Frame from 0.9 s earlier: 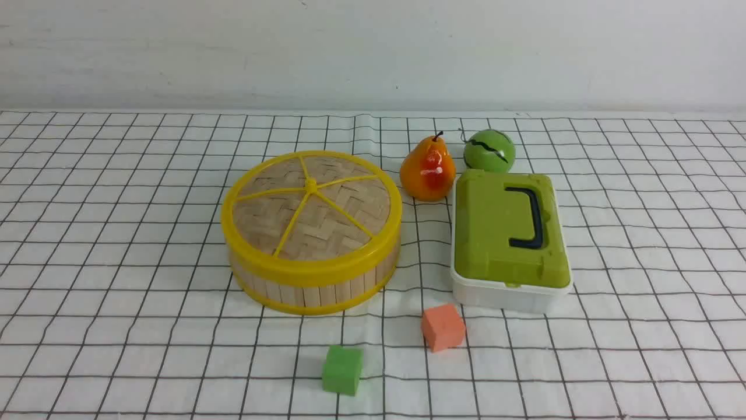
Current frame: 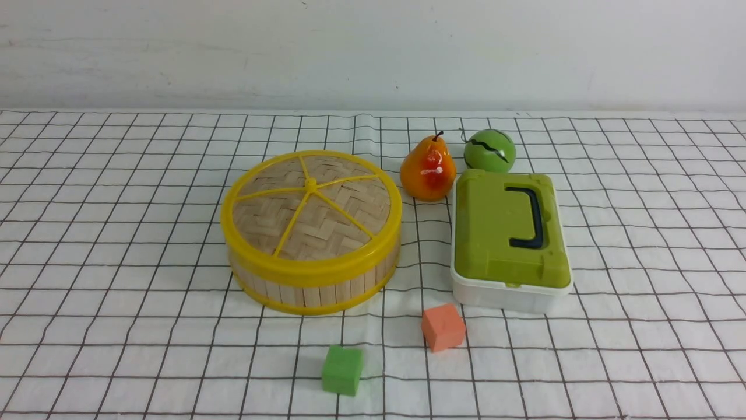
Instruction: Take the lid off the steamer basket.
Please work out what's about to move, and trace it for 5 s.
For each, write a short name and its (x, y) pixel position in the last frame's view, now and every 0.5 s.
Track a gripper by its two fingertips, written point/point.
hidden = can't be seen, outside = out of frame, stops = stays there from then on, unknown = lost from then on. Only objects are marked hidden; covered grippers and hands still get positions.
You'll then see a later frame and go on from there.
yellow-rimmed woven bamboo steamer lid: (311, 213) (311, 213) (311, 213) (311, 213) (311, 213) (311, 213) (311, 213) (311, 213) (311, 213) (304, 198) (92, 165)
robot's left gripper: outside outside outside outside outside (150, 211)/(150, 211) (241, 144)/(241, 144) (298, 153)/(322, 157) (301, 178)/(327, 181) (301, 163)/(311, 164) (87, 119)/(99, 120)

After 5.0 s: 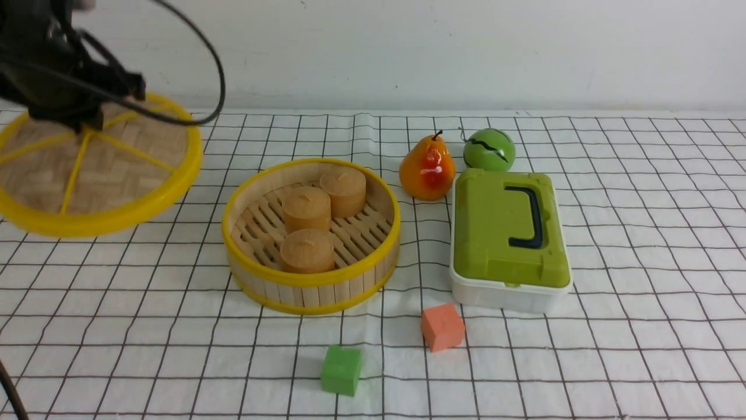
yellow-rimmed woven bamboo steamer lid: (92, 165) (124, 240) (128, 245) (133, 250) stops
robot's left gripper: (87, 119)/(99, 120) (110, 207)/(126, 206) (45, 24)/(46, 24) outside outside outside outside outside stops

